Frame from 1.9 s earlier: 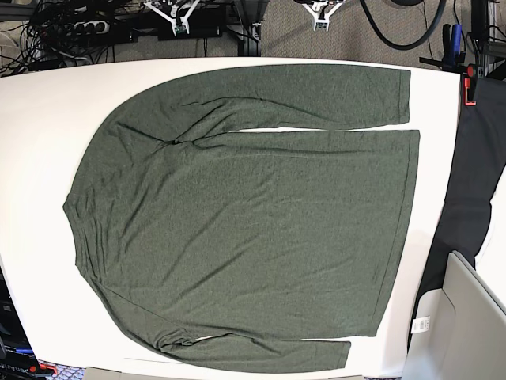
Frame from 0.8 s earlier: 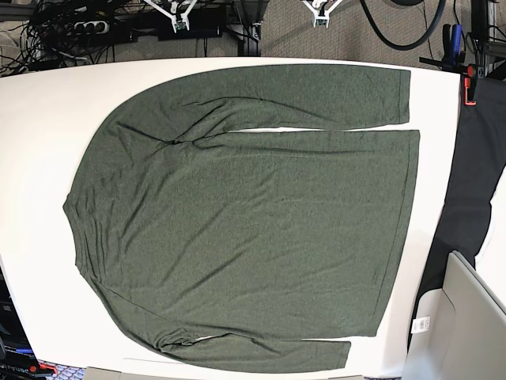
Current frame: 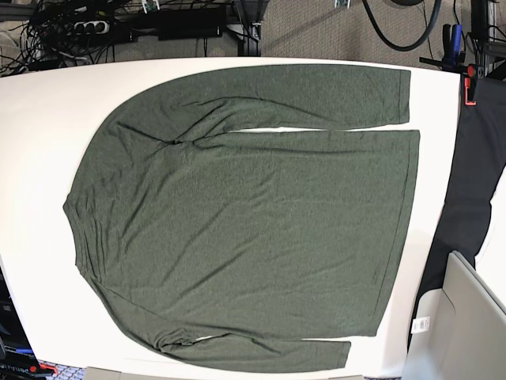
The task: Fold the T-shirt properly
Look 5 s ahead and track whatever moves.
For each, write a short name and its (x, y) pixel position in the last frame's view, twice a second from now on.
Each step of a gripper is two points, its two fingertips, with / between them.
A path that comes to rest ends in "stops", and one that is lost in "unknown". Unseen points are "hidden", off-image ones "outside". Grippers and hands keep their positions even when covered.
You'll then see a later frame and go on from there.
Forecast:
robot's left gripper: outside outside outside (397, 24)/(396, 24) (407, 56)/(406, 56) (392, 88)/(390, 88) (417, 109)/(403, 115) (421, 89)/(404, 99) (409, 84)/(394, 96) (397, 79)/(383, 89) (381, 91)/(369, 99)
robot's right gripper: outside outside (118, 7)/(117, 7) (107, 29)/(106, 29) (93, 46)/(92, 46) (85, 67)/(84, 67) (87, 83)/(74, 85) (88, 88)/(72, 92) stops

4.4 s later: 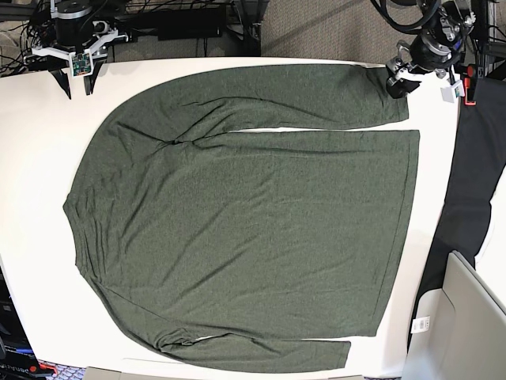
robot's left gripper: (402, 78)/(387, 88) (385, 88)/(372, 97) (373, 97)/(371, 99) (375, 91)/(374, 91) (374, 91)/(374, 91) (374, 91)/(374, 91) (374, 91)/(373, 91) (374, 91)/(373, 91) (377, 81)/(376, 81) (380, 63)/(379, 63) (384, 53)/(383, 53)
robot's right gripper: (88, 88)/(72, 91) (88, 88)/(72, 91) (88, 88)/(72, 91) (106, 94)/(86, 93) (125, 108)/(110, 103) (118, 113)/(107, 104) (131, 123)/(122, 114) (141, 115)/(138, 112) (118, 96)/(117, 96) (122, 66)/(121, 66) (99, 87)/(94, 84)

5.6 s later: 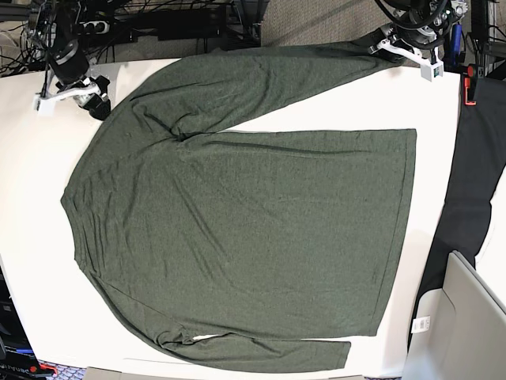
green long-sleeved T-shirt: (240, 213) (240, 214) (240, 211) (235, 203) (230, 197) (229, 209) (229, 215) stops
robot's left gripper: (383, 53)/(382, 53) (383, 53)/(382, 53) (384, 57)/(384, 57) (390, 62)/(389, 62) (391, 77)/(390, 77) (395, 133)/(395, 133) (397, 158)/(396, 158) (395, 142)/(386, 147) (399, 108)/(386, 115) (383, 113)/(371, 123) (378, 125)/(372, 130)
robot's right gripper: (113, 115)/(103, 108) (135, 126)/(129, 122) (120, 116)/(120, 115) (116, 89)/(115, 89) (96, 97)/(95, 97) (88, 133)/(87, 132) (91, 146)/(90, 145) (95, 141)/(94, 141) (96, 139)/(93, 137) (96, 138)/(93, 135) (97, 133)/(93, 130)

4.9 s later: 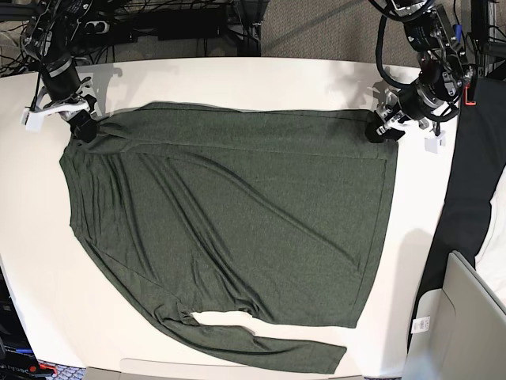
green long-sleeved T-shirt: (229, 215) (229, 215) (229, 215) (229, 215) (229, 215) (232, 211) (234, 190) (235, 185) (235, 201) (235, 208) (235, 208)
robot's left gripper: (380, 124)/(369, 132) (373, 125)/(372, 125) (373, 122)/(372, 123) (372, 122)/(372, 122) (372, 122)/(372, 122) (377, 108)/(376, 109) (386, 88)/(385, 89) (405, 91)/(404, 91) (408, 145)/(407, 145) (400, 160)/(399, 161) (392, 149)/(388, 152)
robot's right gripper: (96, 136)/(93, 133) (98, 120)/(93, 118) (95, 113)/(89, 107) (99, 127)/(90, 115) (103, 142)/(96, 130) (105, 123)/(104, 121) (101, 84)/(99, 83) (92, 100)/(91, 99) (90, 131)/(88, 130) (95, 145)/(94, 143) (92, 139)/(91, 137)

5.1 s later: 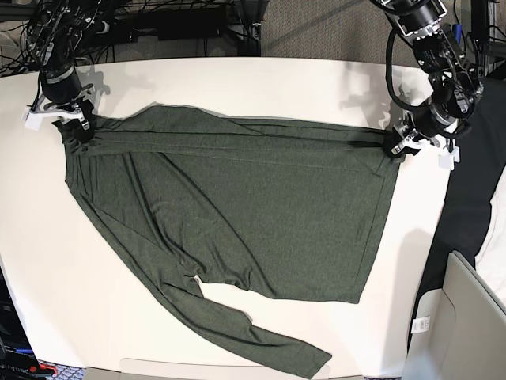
robot's left gripper: (392, 149)/(388, 153) (402, 156)/(394, 162) (402, 166)/(393, 172) (379, 160)/(371, 165) (388, 122)/(380, 131) (379, 135)/(373, 145) (378, 141)/(375, 147) (375, 142)/(375, 143) (376, 142)/(375, 143) (376, 140)/(375, 141) (387, 126)/(387, 127)
robot's right gripper: (93, 138)/(91, 136) (86, 138)/(81, 127) (81, 147)/(76, 137) (92, 153)/(84, 143) (98, 145)/(90, 135) (98, 141)/(90, 131) (102, 125)/(94, 115) (104, 117)/(97, 108) (92, 125)/(85, 109) (90, 133)/(87, 125) (93, 117)/(92, 116)

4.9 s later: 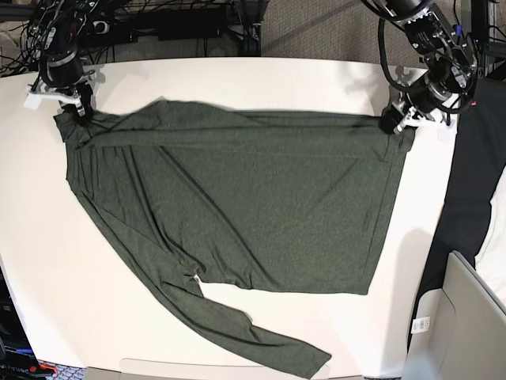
green long-sleeved T-shirt: (239, 203) (240, 193) (241, 177) stops
robot's left gripper: (385, 128)/(385, 129) (388, 115)/(387, 116) (401, 96)/(401, 97) (400, 97)/(399, 98) (392, 102)/(391, 103) stops
robot's right gripper: (92, 119)/(91, 118) (92, 103)/(91, 102) (87, 89)/(86, 88) (93, 92)/(92, 90) (93, 80)/(89, 73) (122, 89)/(117, 82) (136, 82)/(130, 77) (139, 87)/(132, 84) (138, 95)/(138, 94) (115, 117)/(115, 117) (121, 129)/(120, 127)

